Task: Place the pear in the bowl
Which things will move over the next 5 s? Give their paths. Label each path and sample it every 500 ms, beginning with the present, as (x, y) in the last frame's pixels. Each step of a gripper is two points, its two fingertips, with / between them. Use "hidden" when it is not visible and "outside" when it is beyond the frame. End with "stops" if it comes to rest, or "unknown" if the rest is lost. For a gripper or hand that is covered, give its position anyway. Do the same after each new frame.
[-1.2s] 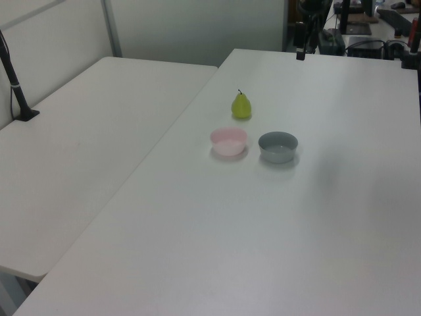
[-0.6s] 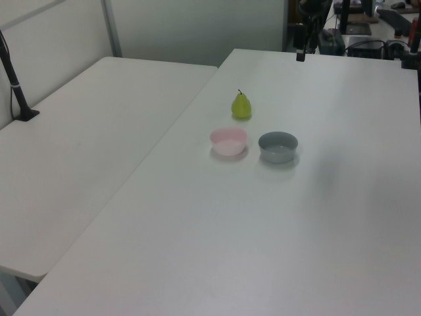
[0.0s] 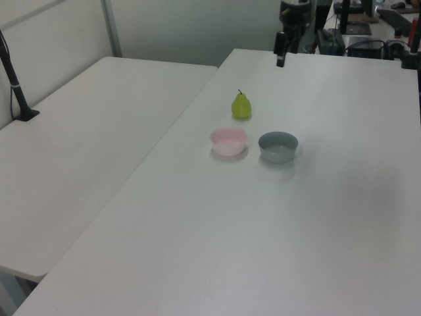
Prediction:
green pear: (241, 107) (241, 107) (241, 107) (242, 106) (243, 105) (241, 99) (243, 72) (244, 63) (239, 84) (233, 110) (230, 125)
gripper: (292, 54)/(280, 66) (271, 71)/(258, 83) (258, 90)/(245, 102) (251, 98)/(238, 109) (249, 102)/(237, 112) (247, 100)/(236, 110) (248, 71)/(235, 80) (256, 53)/(242, 62) (243, 82)/(231, 92) (239, 109)/(227, 120) (236, 123)/(224, 134)

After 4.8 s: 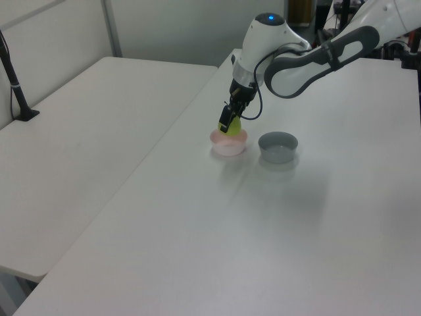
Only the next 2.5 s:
green pear: (230, 123) (230, 130) (231, 135) stops
gripper: (235, 120)/(224, 131) (236, 126)/(224, 138) (236, 126)/(224, 138) (235, 116)/(221, 129) (254, 82)/(239, 94) (294, 55)/(285, 69)

